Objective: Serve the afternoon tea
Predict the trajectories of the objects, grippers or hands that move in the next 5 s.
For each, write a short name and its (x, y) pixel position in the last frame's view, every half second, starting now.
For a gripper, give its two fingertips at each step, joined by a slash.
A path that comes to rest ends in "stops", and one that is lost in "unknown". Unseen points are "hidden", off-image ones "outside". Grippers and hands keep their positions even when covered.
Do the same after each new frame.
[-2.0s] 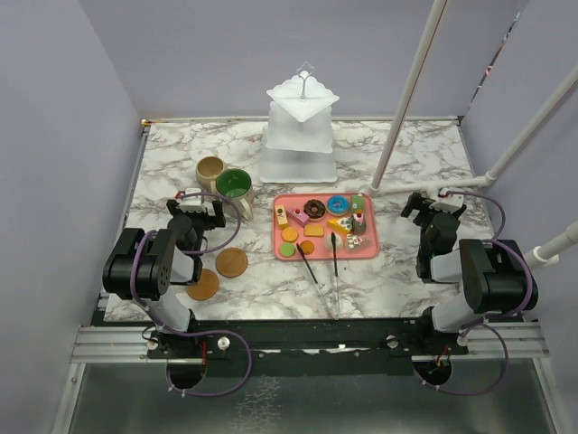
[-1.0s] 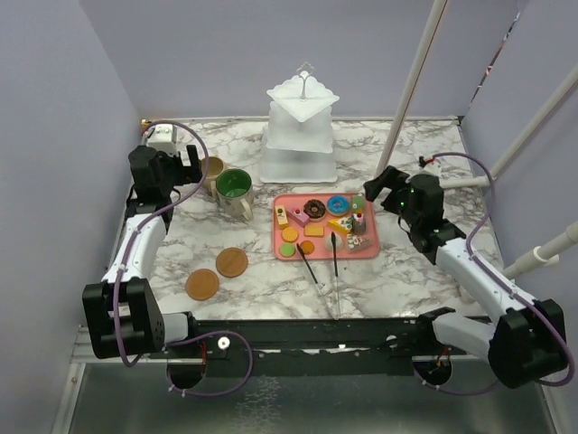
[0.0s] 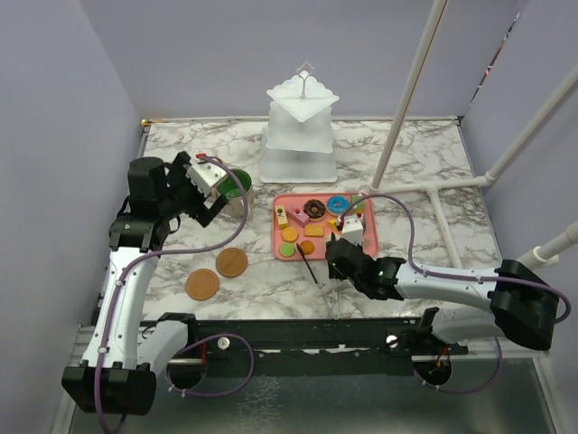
black-tipped metal tongs: (324, 273) (323, 272) (329, 259) (327, 248) (323, 240) (314, 215) (283, 172) (265, 153) (270, 153) (294, 170) (298, 170)
robot's left gripper: (199, 174)/(223, 202) (240, 201)/(248, 236) (296, 237)/(284, 271) (300, 232)/(288, 258) (291, 244)/(290, 245) (308, 244)/(308, 245) (281, 211)/(281, 211) (259, 190)/(260, 191) (264, 195)/(265, 195) (276, 213)/(276, 214) (280, 213)/(280, 213)
robot's right gripper: (330, 261)/(343, 258) (335, 260)/(336, 260) (333, 242)/(333, 242) (327, 225)/(327, 225) (315, 224)/(321, 220) (301, 215)/(329, 190) (298, 199)/(322, 166) (292, 198)/(304, 171) (284, 188)/(290, 167) (287, 187)/(288, 163) (295, 201)/(286, 173)

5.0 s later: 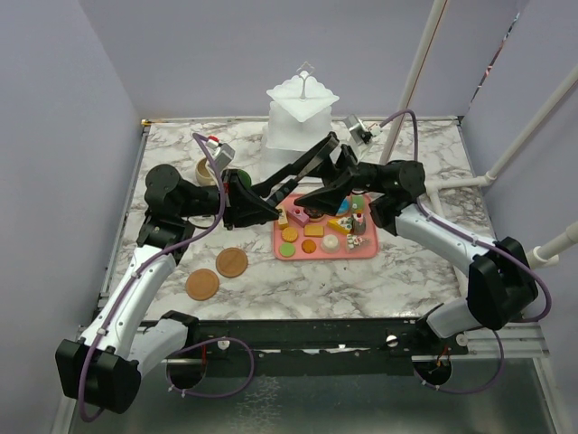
black-tipped metal tongs: (298, 170) (300, 175) (300, 176) (300, 176) (306, 180) (316, 188) (328, 198) (331, 203) (327, 206) stops
robot's left gripper: (279, 213)/(279, 213) (284, 216)/(284, 217) (283, 215)/(283, 215) (282, 217)/(282, 218) (282, 201)/(283, 222) (274, 173)/(285, 205) (257, 158)/(279, 181) (252, 156)/(276, 181) stops
robot's right gripper: (295, 201)/(286, 173) (286, 206)/(279, 178) (288, 203)/(278, 181) (288, 204)/(277, 182) (289, 194)/(287, 175) (296, 196)/(302, 176) (308, 195)/(323, 182) (310, 195)/(326, 186) (306, 199)/(323, 188) (301, 204)/(319, 192) (301, 204)/(318, 193)

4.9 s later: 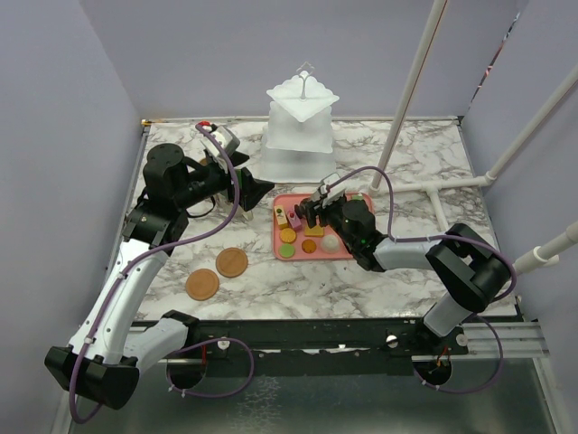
black-tipped metal tongs: (323, 208) (323, 205) (326, 187) (326, 173) (325, 171) (329, 172) (339, 181) (347, 196) (346, 200) (343, 201) (329, 185)
chocolate donut: (308, 208) (307, 203) (311, 182) (313, 166) stops
blue donut: hidden hidden (338, 204) (338, 204) (338, 204) (338, 204) (338, 204) (338, 204) (338, 204) (332, 200) (311, 179)
robot's right gripper: (301, 204)/(319, 192) (303, 205)/(316, 196) (308, 172)/(320, 165) (311, 165)/(323, 160) (314, 158)/(325, 155) (310, 164)/(330, 157) (324, 168)/(343, 162) (329, 192)/(348, 185) (331, 193)/(350, 186) (334, 197)/(346, 193) (305, 173)/(316, 168)

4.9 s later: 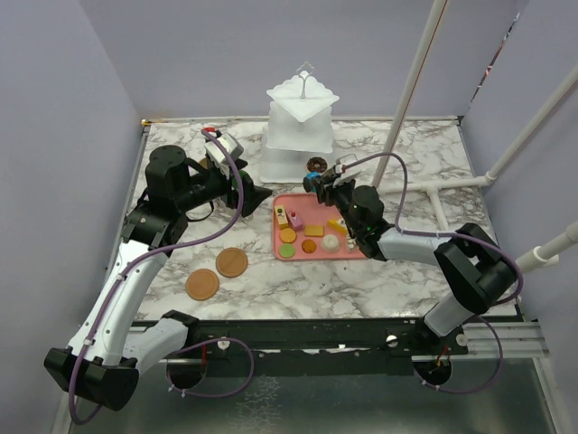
black-tipped metal tongs: (331, 186) (318, 182) (305, 178) (305, 179) (314, 179) (327, 181) (335, 184) (333, 190) (329, 198) (325, 206) (321, 210)
chocolate donut: (316, 165) (317, 165) (317, 165) (319, 166) (320, 167) (320, 167) (320, 167) (320, 167) (320, 162) (321, 153) (316, 149)
blue donut: (313, 180) (302, 174) (290, 168) (291, 168) (293, 167) (294, 167) (294, 167) (294, 167) (298, 167) (305, 166) (302, 164)
robot's left gripper: (250, 164)/(273, 191) (250, 164)/(272, 191) (249, 165)/(272, 192) (250, 165)/(273, 191) (251, 145)/(275, 171) (276, 72)/(301, 92) (290, 62)/(312, 77) (311, 65)/(319, 71) (318, 70)/(318, 70) (314, 75)/(315, 75) (291, 73)/(296, 74)
robot's right gripper: (314, 178)/(325, 173) (290, 169)/(301, 165) (288, 165)/(299, 162) (288, 164)/(306, 160) (295, 170)/(315, 166) (311, 175)/(332, 170) (318, 178)/(339, 173) (317, 186)/(338, 180) (314, 191)/(333, 184) (308, 203)/(326, 193) (299, 212)/(313, 203)

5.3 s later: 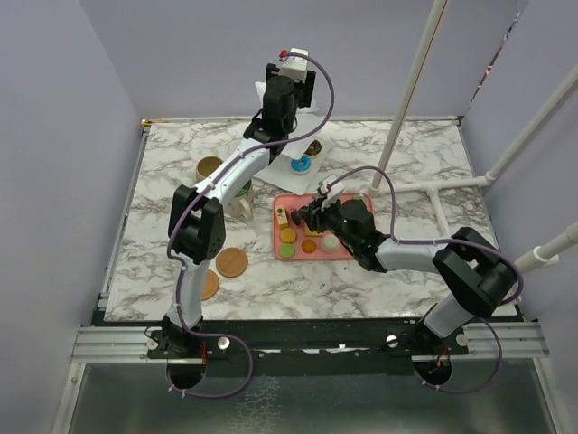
black-tipped metal tongs: (319, 212) (315, 194) (309, 181) (308, 180) (307, 178) (311, 177) (319, 178) (324, 186) (310, 200) (302, 212) (302, 209)
blue donut: (301, 164) (301, 164) (301, 164) (301, 164) (301, 164) (302, 163) (305, 162) (312, 162) stops
pink cake slice: (295, 218) (289, 187) (290, 174) (288, 173) (288, 177) (292, 179) (300, 178) (312, 176) stops
robot's left gripper: (279, 77)/(302, 80) (254, 68)/(289, 72) (248, 66)/(278, 76) (275, 78)/(294, 92) (283, 79)/(295, 91) (289, 86)/(294, 91) (298, 89)/(298, 89) (307, 92)/(308, 92) (294, 93)/(298, 93) (273, 83)/(304, 90) (251, 77)/(284, 84)
robot's right gripper: (300, 210)/(309, 204) (298, 185)/(305, 181) (295, 172)/(302, 168) (291, 171)/(298, 168) (288, 170)/(300, 163) (291, 172)/(304, 165) (302, 169)/(316, 162) (309, 178)/(324, 171) (289, 199)/(303, 189) (281, 213)/(295, 202) (284, 210)/(291, 204)

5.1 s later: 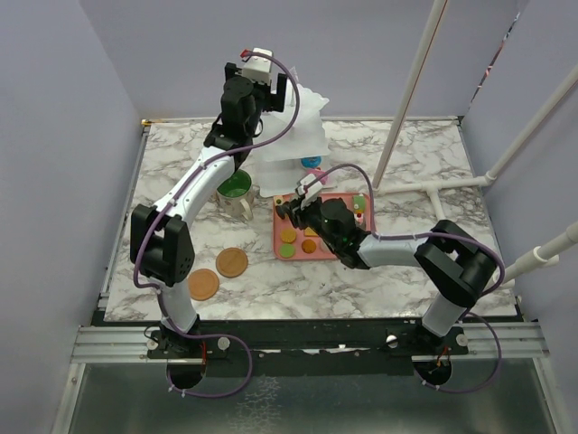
black-tipped metal tongs: (302, 209) (305, 195) (308, 182) (309, 183) (315, 180) (328, 181) (345, 189) (358, 196) (361, 200) stops
yellow rectangular cake: (280, 207) (287, 190) (294, 174) (294, 176) (294, 177) (294, 177) (294, 177) (294, 176) (297, 175) (305, 178) (305, 178)
robot's left gripper: (247, 78)/(280, 84) (244, 81)/(276, 88) (243, 80)/(274, 88) (244, 81)/(275, 88) (259, 79)/(288, 90) (279, 80)/(297, 93) (300, 92)/(303, 94) (299, 92)/(300, 93) (290, 88)/(292, 88) (296, 92)/(298, 92) (280, 87)/(308, 95)
robot's right gripper: (284, 204)/(291, 198) (294, 175)/(301, 170) (294, 172)/(301, 168) (294, 174)/(303, 169) (296, 168)/(312, 162) (310, 176)/(326, 169) (331, 181)/(348, 177) (351, 185)/(368, 184) (356, 188)/(372, 187) (357, 190)/(367, 190) (354, 189)/(363, 188)

